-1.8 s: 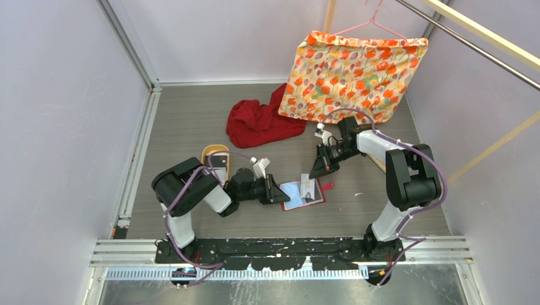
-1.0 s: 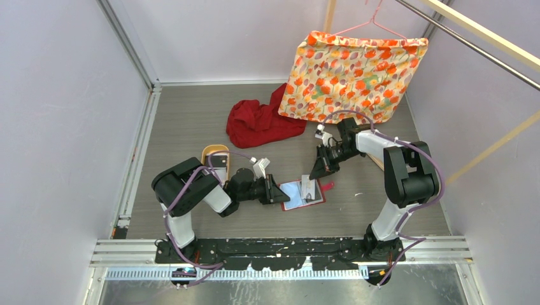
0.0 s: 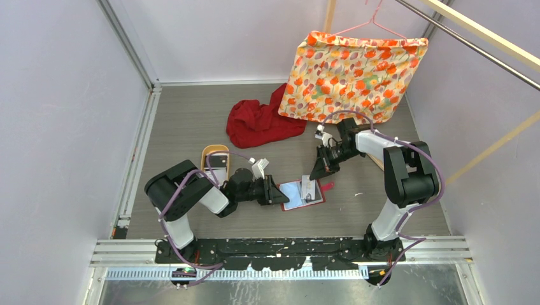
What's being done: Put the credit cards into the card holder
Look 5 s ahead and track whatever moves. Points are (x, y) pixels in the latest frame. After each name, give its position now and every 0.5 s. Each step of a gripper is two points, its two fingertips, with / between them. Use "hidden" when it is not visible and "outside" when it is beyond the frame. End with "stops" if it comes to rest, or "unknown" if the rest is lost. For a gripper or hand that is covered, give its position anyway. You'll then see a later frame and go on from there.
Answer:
red card holder: (302, 194) (300, 195) (299, 195) (299, 195) (299, 195) (299, 195) (297, 196) (295, 197) (293, 198) (292, 202) (292, 203)
silver credit card: (308, 188) (306, 189) (306, 188) (305, 186) (305, 186) (303, 188) (299, 191) (294, 195) (290, 198) hidden hidden
robot's left gripper: (287, 199)/(289, 199) (286, 200)/(289, 199) (282, 200)/(286, 200) (281, 201)/(284, 201) (280, 201)/(283, 201) (280, 201)/(284, 201) (281, 201)/(284, 201) (280, 202)/(284, 201) (276, 200)/(280, 200) (284, 205)/(288, 205) (301, 200)/(307, 200)
robot's right gripper: (311, 179)/(311, 179) (310, 181)/(310, 181) (310, 179)/(310, 179) (309, 178)/(309, 178) (308, 178)/(308, 178) (306, 179)/(307, 179) (302, 187)/(302, 187) (300, 187)/(300, 187) (290, 189)/(292, 190) (286, 192)/(291, 192) (287, 193)/(291, 192)

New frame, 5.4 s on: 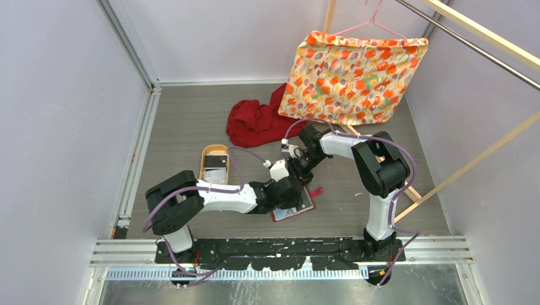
robot's left gripper: (294, 201)/(301, 199) (283, 202)/(290, 200) (258, 200)/(281, 204) (260, 194)/(278, 199) (265, 195)/(280, 198) stops

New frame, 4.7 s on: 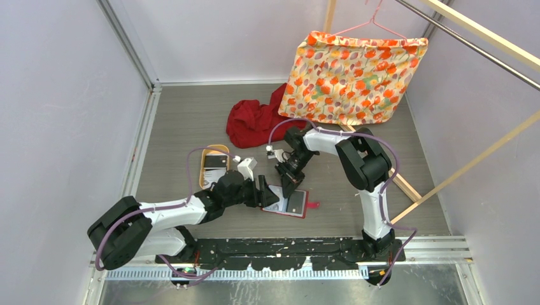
silver credit card: (274, 199) (274, 199) (274, 199) (274, 199) (274, 199) (274, 199) (274, 198) (275, 197) (278, 197) (285, 199) (293, 201)
robot's left gripper: (267, 197)/(278, 198) (268, 197)/(279, 198) (268, 197)/(279, 197) (267, 197)/(279, 197) (266, 199)/(277, 199) (267, 201)/(278, 201) (270, 199)/(280, 199) (272, 201)/(282, 201) (277, 198)/(286, 199) (285, 197)/(292, 197) (293, 198)/(300, 198)
robot's right gripper: (285, 197)/(285, 197) (285, 197)/(286, 197) (282, 198)/(282, 198) (285, 198)/(285, 198) (284, 198)/(285, 198) (284, 198)/(285, 198) (284, 199)/(285, 198) (284, 199)/(285, 199) (283, 196)/(284, 195) (292, 179)/(293, 179) (299, 171)/(300, 170)

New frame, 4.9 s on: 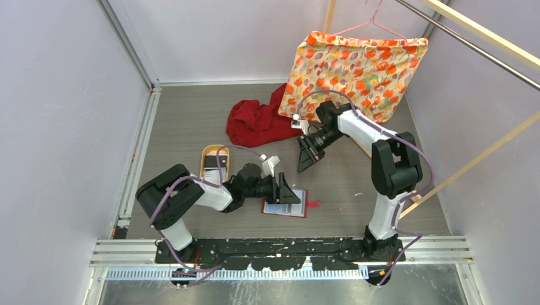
robot's left gripper: (293, 200)/(300, 200) (259, 173)/(277, 181) (227, 170)/(246, 162) (211, 173)/(222, 156) (211, 170)/(220, 154) (211, 164)/(218, 151) (212, 161)/(218, 149) (214, 160)/(221, 146) (218, 150)/(224, 137) (214, 148)/(222, 134) (216, 158)/(225, 144)
robot's right gripper: (298, 172)/(300, 171) (307, 168)/(310, 160) (305, 172)/(309, 160) (305, 173)/(309, 162) stops

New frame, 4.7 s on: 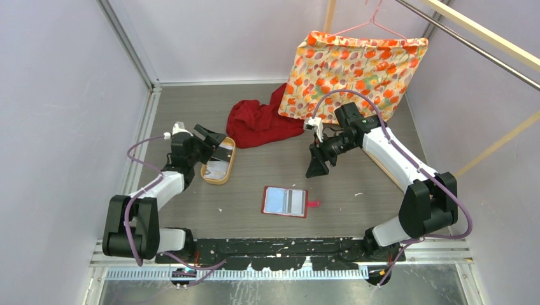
robot's left gripper: (215, 149)/(224, 136) (211, 161)/(220, 146) (214, 166)/(223, 153) (218, 158)/(225, 146) (219, 154)/(220, 153) (220, 155)/(220, 154) (218, 161)/(218, 161) (214, 160)/(215, 159) (214, 169)/(218, 159) (216, 162)/(220, 153) (215, 155)/(219, 147)

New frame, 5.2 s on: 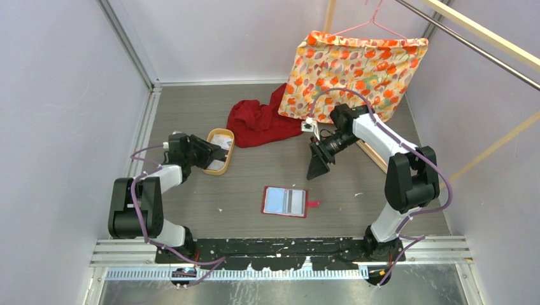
oval yellow tray: (219, 152) (219, 152) (213, 158) (208, 166) (208, 164) (209, 159) (212, 154) stops
black credit card: (218, 154) (217, 154) (213, 160) (207, 167) (207, 166) (209, 160) (212, 153) (213, 152) (213, 148) (228, 148) (260, 164)
robot's left gripper: (215, 157)/(219, 147) (210, 165)/(216, 153) (194, 180)/(204, 170) (199, 174)/(206, 164) (202, 173)/(208, 162) (204, 165)/(208, 156) (206, 152)/(210, 143) (211, 151)/(213, 146) (209, 146)/(209, 145) (220, 139)/(221, 139) (271, 173)/(271, 173)

